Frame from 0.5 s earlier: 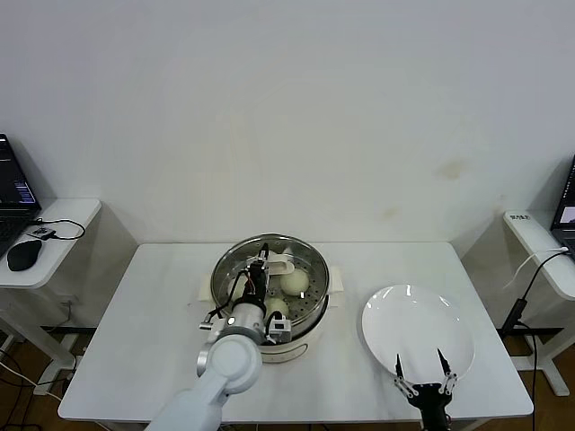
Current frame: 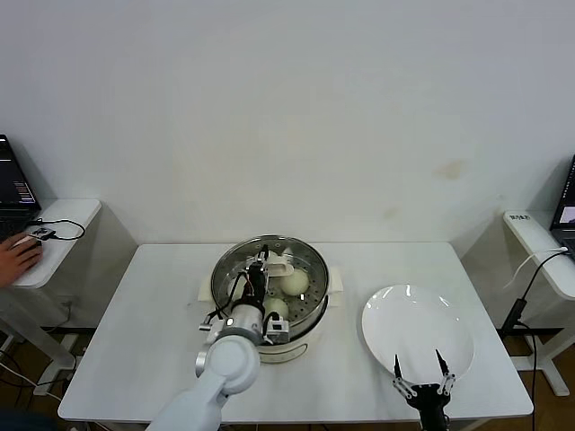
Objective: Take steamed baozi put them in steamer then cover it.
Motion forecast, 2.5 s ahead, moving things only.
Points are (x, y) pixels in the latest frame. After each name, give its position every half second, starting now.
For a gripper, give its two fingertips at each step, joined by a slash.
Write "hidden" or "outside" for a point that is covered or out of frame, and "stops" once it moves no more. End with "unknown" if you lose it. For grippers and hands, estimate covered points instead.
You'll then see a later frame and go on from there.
robot's left gripper: (265, 246)/(265, 249) (258, 240)/(263, 258) (239, 263)/(260, 289) (160, 306)/(206, 316) (132, 352)/(178, 352) (129, 370)/(175, 367)
robot's right gripper: (436, 351)/(398, 355) (436, 352)/(398, 357) (440, 352)/(401, 356) (438, 348)/(400, 355) (431, 353)/(393, 363) (421, 362)/(384, 374)

